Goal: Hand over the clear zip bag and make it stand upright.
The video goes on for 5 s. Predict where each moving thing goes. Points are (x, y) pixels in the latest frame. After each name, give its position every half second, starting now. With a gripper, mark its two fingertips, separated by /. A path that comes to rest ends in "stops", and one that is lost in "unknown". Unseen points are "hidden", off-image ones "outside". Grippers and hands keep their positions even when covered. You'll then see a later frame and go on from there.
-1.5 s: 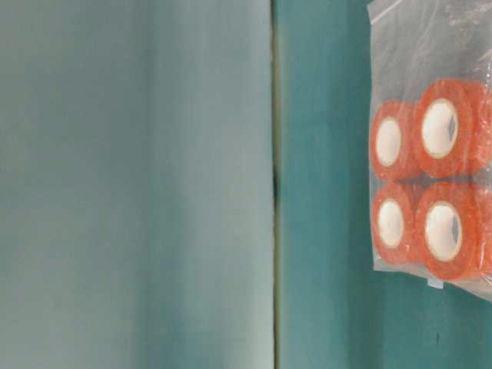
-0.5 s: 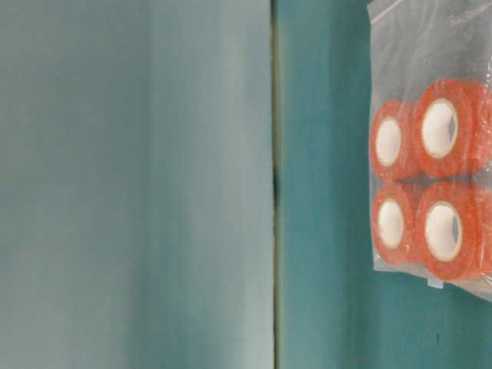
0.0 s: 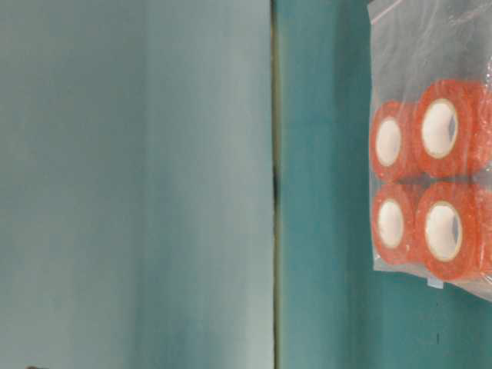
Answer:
clear zip bag with orange tape rolls: (437, 138) (436, 139) (436, 140) (435, 141) (429, 145) (352, 135) (300, 145) (276, 150) (257, 151) (271, 152) (274, 154)
left gripper: outside outside outside (412, 38)/(408, 37) (388, 48)/(385, 47) (260, 79)/(258, 76) (188, 132)/(186, 129) (169, 141)/(167, 140) (158, 136)/(156, 136) (172, 142)/(170, 142) (175, 147)/(173, 147)

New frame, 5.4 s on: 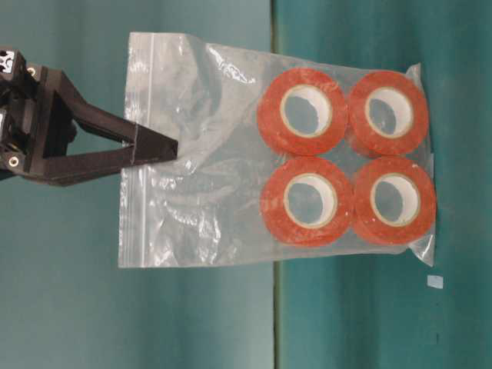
clear zip bag with orange tape rolls: (274, 154) (278, 158) (280, 159) (281, 159) (283, 160) (289, 154) (290, 150) (286, 149) (281, 149) (276, 148) (275, 151)
left gripper: (177, 150)/(175, 149) (186, 156)/(183, 156) (190, 158)/(188, 158) (193, 158)/(191, 157) (196, 160)/(194, 159) (208, 151)/(205, 151) (211, 149)/(208, 149) (176, 135)/(174, 135) (133, 118)/(133, 118) (90, 100)/(92, 100) (73, 43)/(78, 43)
right gripper: outside (293, 326)/(284, 314) (323, 276)/(313, 273) (348, 216)/(337, 224) (376, 188)/(359, 200) (372, 164)/(362, 175) (372, 159)/(364, 168) stops

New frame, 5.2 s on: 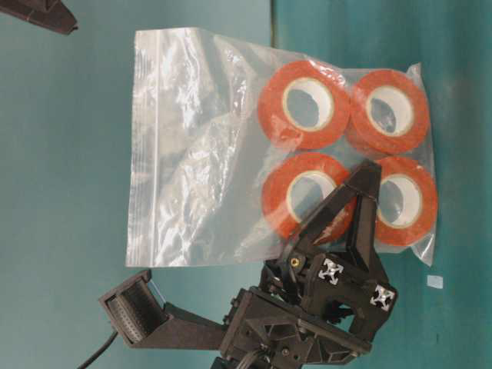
left gripper: (73, 28)/(78, 28) (74, 30)/(78, 30) (76, 28)/(81, 28) (81, 24)/(85, 24) (85, 21)/(90, 21) (91, 19)/(95, 19) (99, 16)/(103, 16) (105, 16)/(109, 15) (108, 20)/(112, 20) (110, 25)/(114, 25) (111, 25)/(116, 24)

